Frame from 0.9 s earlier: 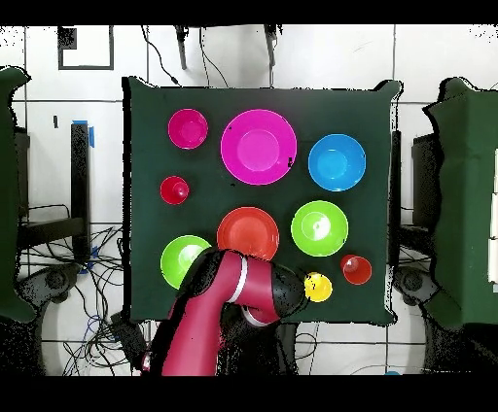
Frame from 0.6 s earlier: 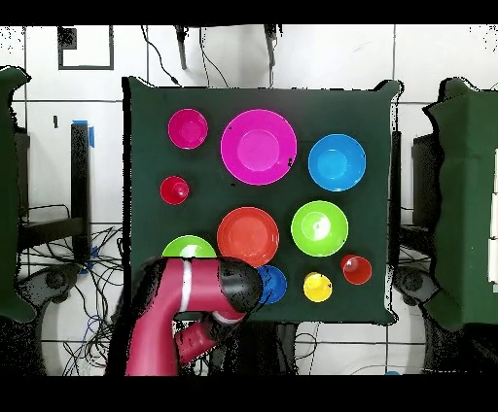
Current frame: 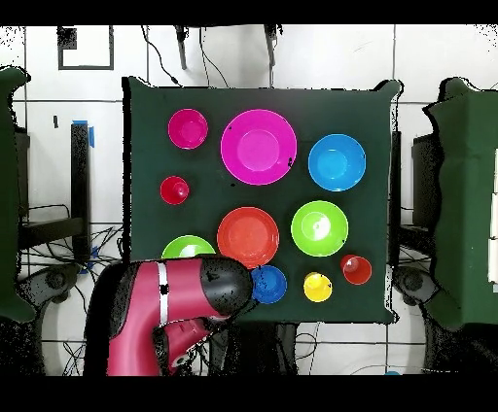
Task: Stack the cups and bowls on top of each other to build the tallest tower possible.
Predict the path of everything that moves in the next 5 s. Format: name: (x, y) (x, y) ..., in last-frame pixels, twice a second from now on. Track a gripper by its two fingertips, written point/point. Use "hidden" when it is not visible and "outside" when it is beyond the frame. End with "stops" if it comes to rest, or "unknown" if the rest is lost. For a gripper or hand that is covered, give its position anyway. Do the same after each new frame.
orange-red bowl: (247, 237) (247, 237) (247, 237) (247, 237) (247, 237) (247, 237) (248, 236) (249, 234) (252, 229) stops
robot gripper: (179, 302)/(198, 309) (184, 292)/(202, 299) (191, 284)/(210, 292) (200, 279)/(217, 289) (212, 274)/(228, 286) (224, 269)/(239, 283) (231, 265)/(245, 279) (240, 264)/(253, 278) (249, 260)/(261, 275) (252, 259)/(264, 276) (247, 264)/(258, 280)

